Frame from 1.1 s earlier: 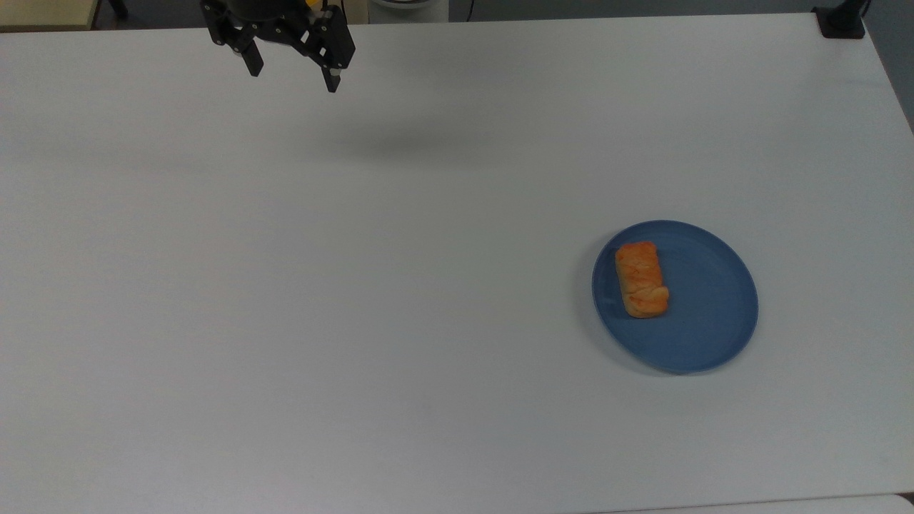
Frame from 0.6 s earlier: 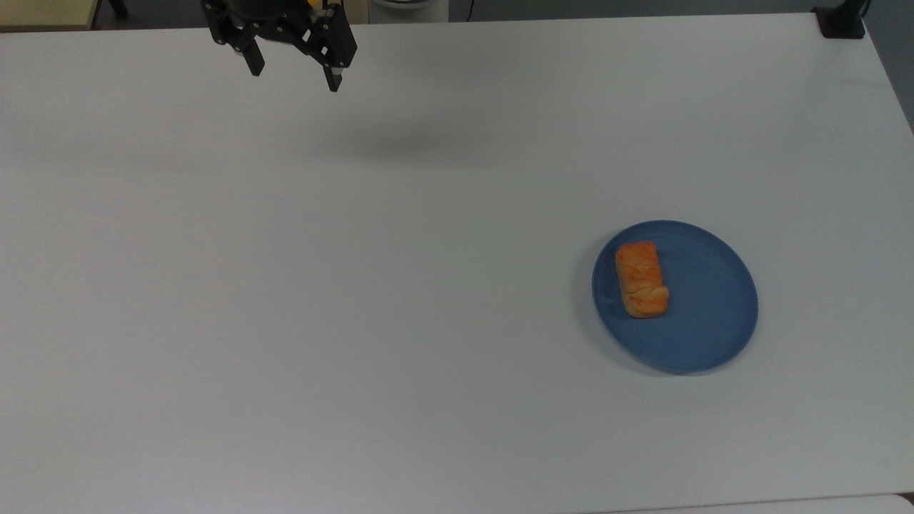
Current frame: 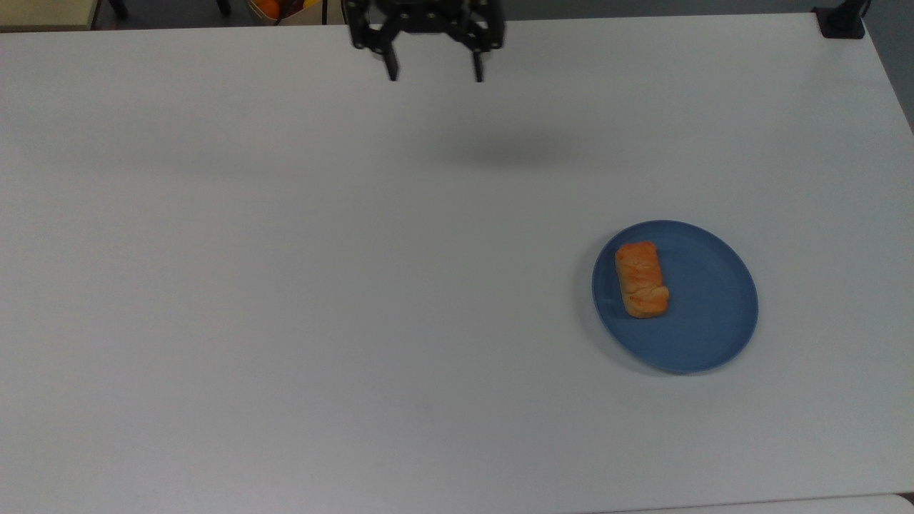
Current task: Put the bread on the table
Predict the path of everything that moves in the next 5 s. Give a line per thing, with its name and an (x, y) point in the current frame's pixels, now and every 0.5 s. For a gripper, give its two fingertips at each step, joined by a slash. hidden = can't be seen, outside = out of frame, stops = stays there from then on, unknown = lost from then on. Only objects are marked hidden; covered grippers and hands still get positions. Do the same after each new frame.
golden bread piece: (641, 280) (641, 280) (641, 280) (641, 280) (643, 279) (644, 278) (641, 276) (614, 260) (434, 195) (197, 131) (93, 92)
gripper: (398, 77)/(477, 78) (556, 194)/(635, 197) (618, 259)/(689, 261) (621, 274)/(687, 276) (630, 279)/(675, 280) (635, 282)/(662, 282) (643, 283)/(651, 283) (619, 263)/(627, 263) (435, 193)/(443, 194) (186, 133)/(193, 134) (87, 85)/(93, 86)

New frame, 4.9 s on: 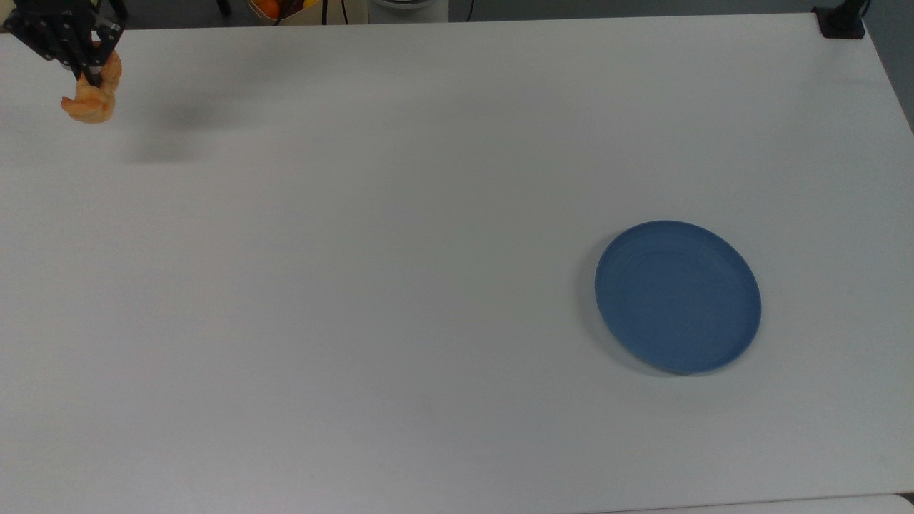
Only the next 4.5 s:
golden bread piece: (94, 87) (87, 112) (71, 112) (65, 134) (58, 135) stops
gripper: (91, 85)/(98, 86) (81, 109)/(87, 111) (64, 109)/(70, 110) (60, 134)/(65, 135) (41, 133)/(74, 140) (24, 125)/(87, 138) (23, 118)/(84, 136) (93, 74)/(157, 88) (267, 15)/(342, 20) (292, 21)/(368, 24)

